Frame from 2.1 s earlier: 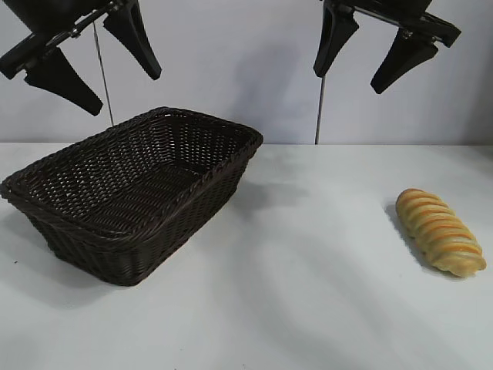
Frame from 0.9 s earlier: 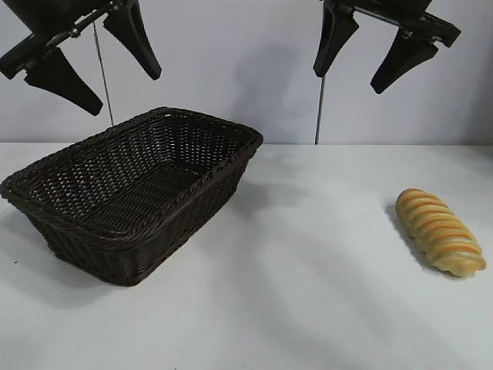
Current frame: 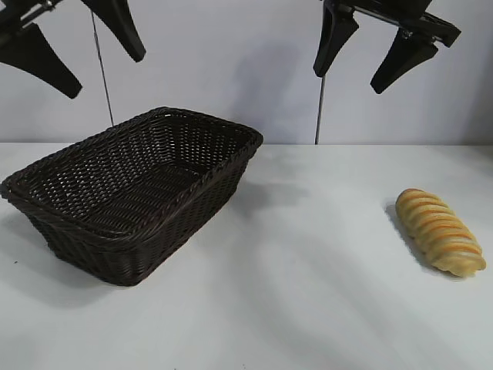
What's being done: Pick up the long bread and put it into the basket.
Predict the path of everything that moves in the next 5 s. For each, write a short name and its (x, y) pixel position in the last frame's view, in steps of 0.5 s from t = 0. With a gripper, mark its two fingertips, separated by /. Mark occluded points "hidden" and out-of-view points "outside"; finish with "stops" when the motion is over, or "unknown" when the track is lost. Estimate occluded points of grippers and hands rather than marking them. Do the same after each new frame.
dark wicker basket: (134, 193) (134, 193) (134, 193) (134, 193) (134, 193) (134, 193) (134, 193) (139, 192) (153, 189) (142, 178) (171, 142)
left gripper: (76, 95)/(141, 59) (18, 92)/(92, 57) (0, 163)/(73, 125) (0, 176)/(59, 132) (0, 172)/(60, 127) (1, 227)/(68, 176) (25, 257)/(88, 206) (57, 262)/(103, 218) (68, 235)/(78, 217) (43, 211)/(54, 195) (63, 179)/(76, 167)

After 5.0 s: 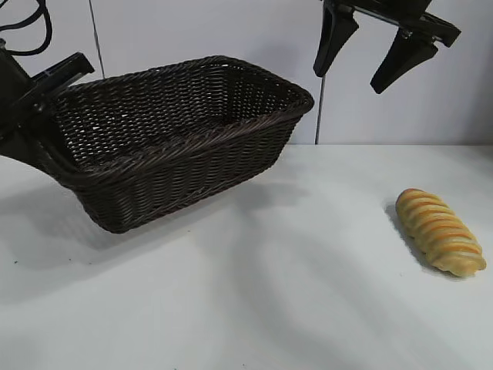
dark wicker basket: (171, 142) (185, 151) (191, 175) (208, 190) (213, 198) (218, 207) (222, 214) stops
left gripper: (63, 179)/(76, 167) (58, 178)/(76, 171) (71, 185)/(90, 178) (86, 195)/(109, 188) (83, 203)/(120, 196) (80, 211)/(132, 203) (80, 212)/(142, 203) (92, 176)/(149, 159) (104, 140)/(157, 114) (114, 108)/(163, 75) (115, 108)/(164, 74)

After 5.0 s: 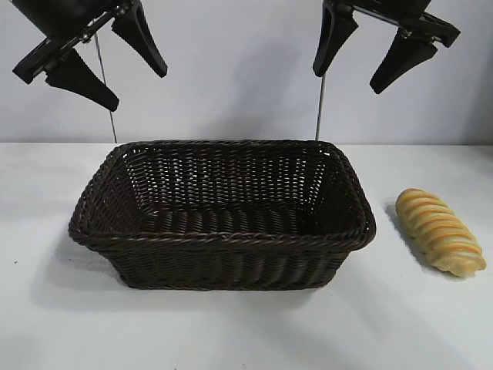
long ridged bread: (439, 232) (439, 232) (439, 232) (439, 232) (439, 232) (441, 231) (446, 193) (442, 124) (392, 114) (322, 130) (265, 150)
right gripper: (318, 75)/(375, 91) (369, 87)/(429, 95) (410, 131)/(475, 132) (418, 186)/(483, 183) (414, 230)/(477, 224) (427, 234)/(463, 228) (437, 199)/(463, 191) (433, 132)/(461, 122) (384, 123)/(411, 112) (314, 139)/(339, 128) (258, 156)/(284, 143)

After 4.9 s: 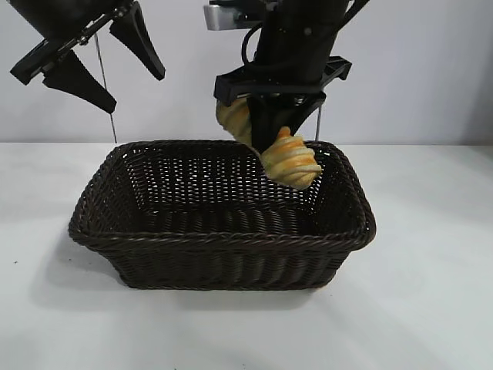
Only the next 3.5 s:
long ridged bread: (268, 143) (256, 175) (243, 207) (233, 213) (226, 217) stops
right gripper: (261, 151)/(284, 140) (248, 171)/(283, 156) (236, 190)/(281, 172) (250, 159)/(299, 151) (283, 111)/(336, 116) (311, 60)/(363, 72) stops

